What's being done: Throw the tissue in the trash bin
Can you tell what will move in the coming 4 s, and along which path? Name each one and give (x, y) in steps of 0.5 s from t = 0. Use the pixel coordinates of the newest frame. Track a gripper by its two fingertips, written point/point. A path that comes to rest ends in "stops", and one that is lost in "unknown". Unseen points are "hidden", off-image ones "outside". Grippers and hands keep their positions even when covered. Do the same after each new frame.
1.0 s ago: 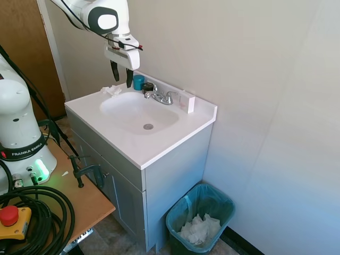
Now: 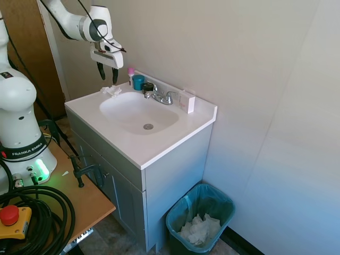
crumpled white tissue: (111, 91) (111, 91) (111, 91) (112, 91) (126, 83) (158, 65) (190, 47) (206, 91) (222, 135)
robot gripper: (104, 80)/(115, 84) (110, 88)/(119, 94) (110, 89)/(117, 94) (112, 88)/(116, 91) (126, 81)/(128, 83) (159, 64)/(161, 64) (192, 47)/(193, 46) (207, 91)/(208, 92) (223, 136)/(223, 138)

